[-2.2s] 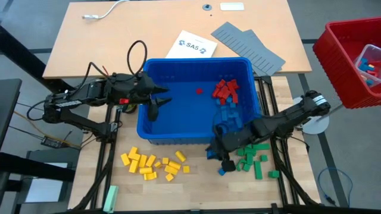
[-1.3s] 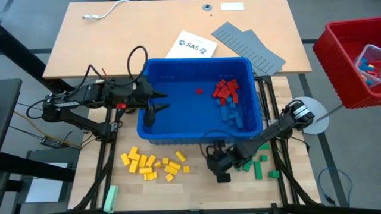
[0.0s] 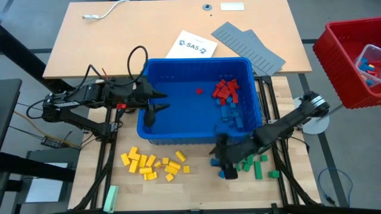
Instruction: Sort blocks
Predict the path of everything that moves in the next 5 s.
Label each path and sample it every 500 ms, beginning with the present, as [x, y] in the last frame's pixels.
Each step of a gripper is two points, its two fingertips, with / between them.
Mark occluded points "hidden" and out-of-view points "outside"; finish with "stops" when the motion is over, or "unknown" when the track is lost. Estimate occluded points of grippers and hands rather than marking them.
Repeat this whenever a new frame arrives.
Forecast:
robot's left gripper: [168, 95]/[170, 104] [167, 92]/[169, 101] [163, 84]/[167, 93] [163, 83]/[167, 92] [167, 86]/[172, 95] [171, 92]/[174, 101] [168, 123]/[169, 131] [165, 128]/[165, 137] [165, 131]/[165, 139] [168, 137]/[167, 143] [168, 139]/[168, 142]
robot's right gripper: [211, 166]/[210, 156] [212, 115]/[215, 102] [213, 96]/[216, 85] [217, 102]/[219, 93] [217, 97]/[220, 88] [220, 103]/[221, 93] [234, 134]/[231, 123] [234, 140]/[233, 129] [234, 139]/[233, 129] [234, 138]/[234, 131] [235, 137]/[235, 134]

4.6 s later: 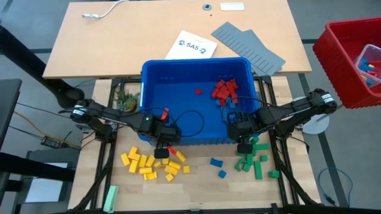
blue plastic bin: [199, 102] [199, 105] [201, 110] [200, 112] [200, 112] [199, 107] [196, 99] stops
long blue block: [224, 114] [224, 117] [226, 119] hidden hidden [224, 107] [221, 101] stops
blue cube: [229, 100] [229, 103] [232, 110] [231, 111] [232, 110] [231, 104] [226, 94] [226, 94] [226, 94] [226, 95] hidden
blue cube: [232, 106] [233, 109] [236, 114] hidden hidden [233, 106] hidden hidden hidden hidden hidden
small blue block: [218, 102] [218, 105] [220, 112] [216, 109] [213, 105] [211, 95] [209, 83] stops
red cylinder block: [198, 92] [198, 96] [200, 103] [198, 105] [198, 105] [198, 98] [195, 85] stops
long red cylinder block: [215, 93] [214, 96] [207, 99] [205, 103] [205, 105] [205, 98] [202, 86] stops
pile of red blocks: [227, 92] [227, 95] [229, 102] [228, 106] [228, 107] [227, 100] [224, 89] stops
robot's left gripper: [168, 138]/[168, 142] [167, 139]/[167, 142] [166, 134]/[165, 138] [164, 130]/[163, 134] [162, 123]/[162, 126] [164, 120]/[164, 123] [162, 124]/[163, 127] [166, 127]/[166, 131] [169, 133]/[169, 139] [179, 113]/[180, 120] [174, 90]/[176, 97]
robot's right gripper: [234, 138]/[234, 132] [236, 137]/[235, 134] [239, 134]/[238, 131] [240, 129]/[240, 126] [240, 124]/[239, 122] [238, 123]/[238, 120] [231, 127]/[231, 125] [228, 130]/[228, 127] [228, 136]/[227, 127] [223, 122]/[223, 112] [224, 98]/[225, 89]

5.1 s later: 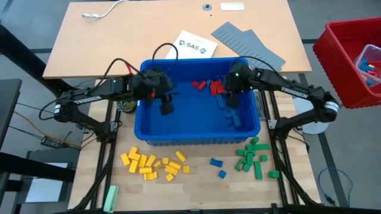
long blue block: [220, 102] hidden hidden [215, 93] [220, 105] [223, 147] hidden hidden [230, 155] stops
robot's left gripper: [177, 86]/[179, 93] [174, 80]/[176, 87] [173, 78]/[175, 84] [173, 78]/[175, 84] [173, 77]/[175, 84] [173, 78]/[175, 84] [172, 78]/[175, 84] [172, 78]/[175, 85] [172, 79]/[174, 85] [172, 79]/[174, 85] [172, 82]/[174, 88]
robot's right gripper: [223, 94]/[224, 87] [220, 101]/[224, 96] [218, 103]/[222, 100] [217, 100]/[220, 97] [215, 106]/[215, 102] [221, 147]/[221, 143] [226, 170]/[227, 165] [226, 163]/[229, 156] [225, 155]/[226, 145] [225, 104]/[229, 95] [220, 85]/[224, 78]

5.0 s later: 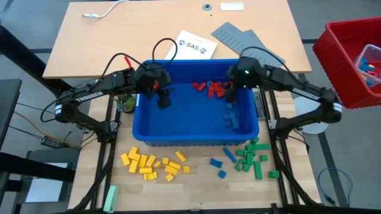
robot's right gripper: [220, 85]/[224, 78] [223, 99]/[225, 89] [223, 99]/[228, 92] [223, 99]/[228, 93] [224, 100]/[228, 95] [225, 99]/[227, 96] [221, 94]/[223, 90] [224, 108]/[225, 105] [226, 159]/[226, 155] [234, 163]/[236, 159] [228, 163]/[230, 158]

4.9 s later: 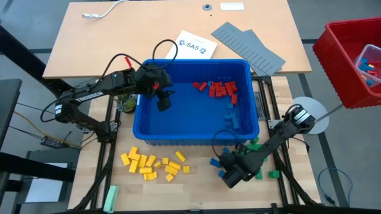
robot's left gripper: [172, 85]/[174, 91] [172, 86]/[174, 92] [171, 87]/[173, 93] [173, 85]/[175, 92] [176, 82]/[178, 88] [168, 72]/[170, 79] [168, 72]/[171, 79] stops
robot's right gripper: [228, 164]/[230, 159] [227, 163]/[229, 156] [230, 171]/[231, 164] [221, 126]/[224, 119] [220, 93]/[223, 87] [220, 94]/[222, 89] [218, 97]/[220, 92] [227, 106]/[228, 97] [231, 110]/[231, 102] stops

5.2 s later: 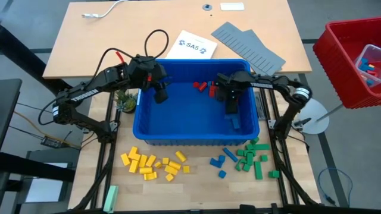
blue cube: hidden [225, 100] [221, 127] hidden hidden hidden hidden [232, 162] stops
robot's right gripper: [229, 104]/[229, 101] [227, 101]/[228, 97] [224, 128]/[223, 124] [229, 169]/[229, 164] [232, 165]/[233, 161] [231, 168]/[233, 160] [225, 165]/[225, 155] [212, 100]/[216, 92] [208, 85]/[212, 81] [206, 83]/[210, 81] [204, 83]/[208, 81]

